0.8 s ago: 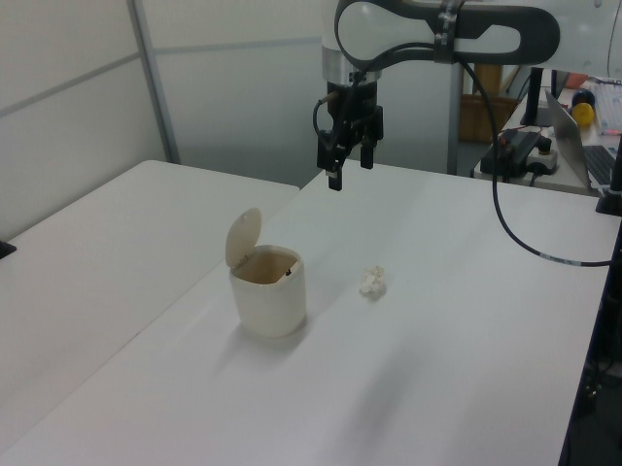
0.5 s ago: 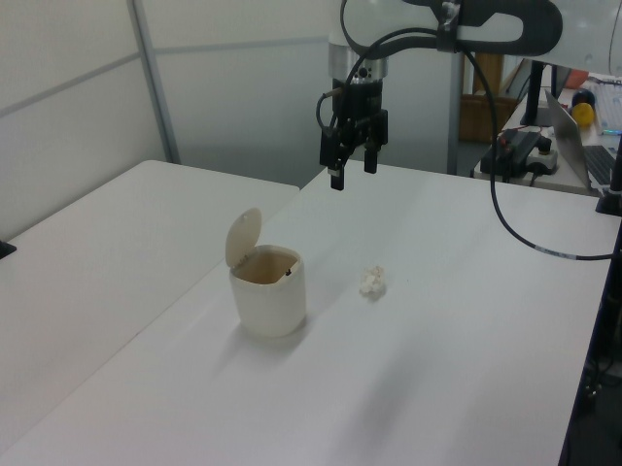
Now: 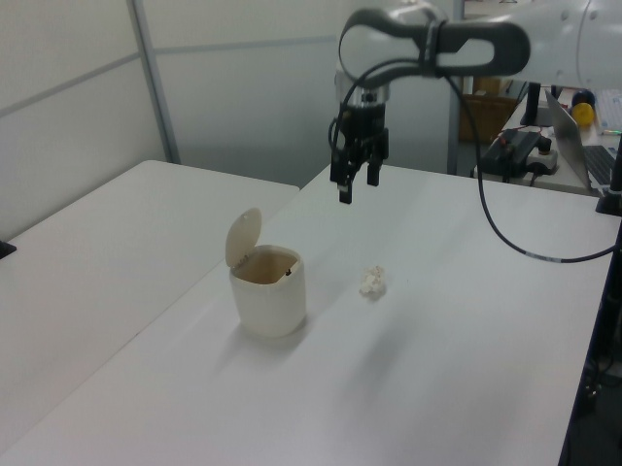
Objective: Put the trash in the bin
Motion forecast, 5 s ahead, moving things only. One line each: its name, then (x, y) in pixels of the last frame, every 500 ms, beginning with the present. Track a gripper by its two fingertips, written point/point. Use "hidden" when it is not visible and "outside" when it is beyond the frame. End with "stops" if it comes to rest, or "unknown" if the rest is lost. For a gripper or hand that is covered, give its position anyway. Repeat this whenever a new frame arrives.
crumpled white paper: (372, 282) (372, 282) (372, 280) (372, 276) (356, 236) (310, 228) hidden hidden hidden hidden hidden
gripper: (373, 185)/(347, 202) (376, 239)/(356, 261) (378, 262)/(362, 285) (379, 272)/(370, 286) (363, 221)/(353, 233) (312, 222)/(301, 234) (277, 239)/(262, 253) (279, 234)/(254, 256) (330, 219)/(307, 243) (372, 186)/(348, 209) (380, 183)/(357, 206)

